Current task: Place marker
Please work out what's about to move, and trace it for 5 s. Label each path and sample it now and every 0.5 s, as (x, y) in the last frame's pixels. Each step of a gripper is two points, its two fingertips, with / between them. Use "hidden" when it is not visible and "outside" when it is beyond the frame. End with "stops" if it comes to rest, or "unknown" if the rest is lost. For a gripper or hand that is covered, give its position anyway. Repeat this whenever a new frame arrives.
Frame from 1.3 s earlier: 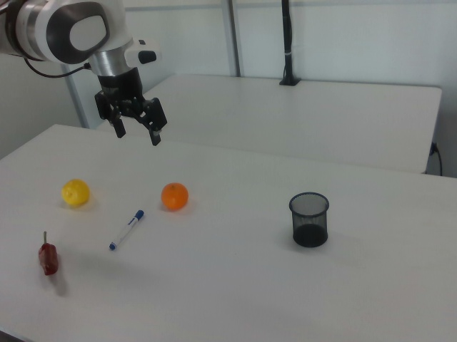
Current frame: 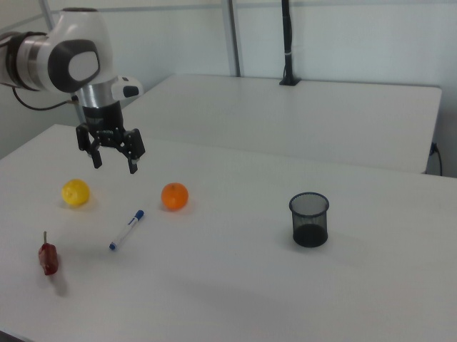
blue and white marker: (126, 230) (126, 230) (126, 230) (126, 230) (130, 230) (131, 229) (130, 216) (130, 188) (129, 159) (167, 142) (238, 133)
gripper: (134, 171)/(102, 166) (137, 199)/(107, 194) (142, 216)/(114, 212) (146, 227)/(123, 224) (142, 230)/(128, 228) (137, 231)/(132, 230) (135, 222)/(131, 221) (127, 182)/(122, 181) (123, 151)/(117, 149) (172, 135)/(167, 133) (245, 133)/(240, 131)

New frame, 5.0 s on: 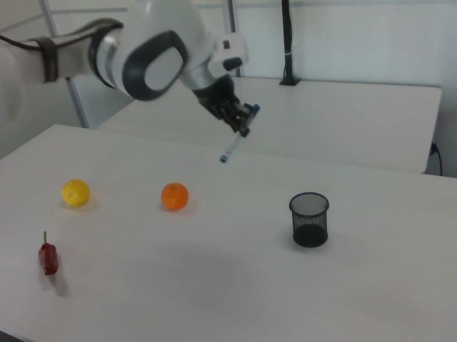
blue and white marker: (240, 133) (276, 148) (307, 162) (310, 178) (312, 190) (311, 199) (310, 207) (310, 212) stops
gripper: (247, 133)/(242, 131) (301, 145)/(296, 143) (313, 162)/(308, 160) (317, 184)/(312, 182) (320, 188)/(310, 184) (326, 190)/(298, 179) (328, 179)/(299, 168) (298, 153)/(268, 140) (196, 128)/(171, 112) (144, 126)/(116, 114) (146, 139)/(113, 135)

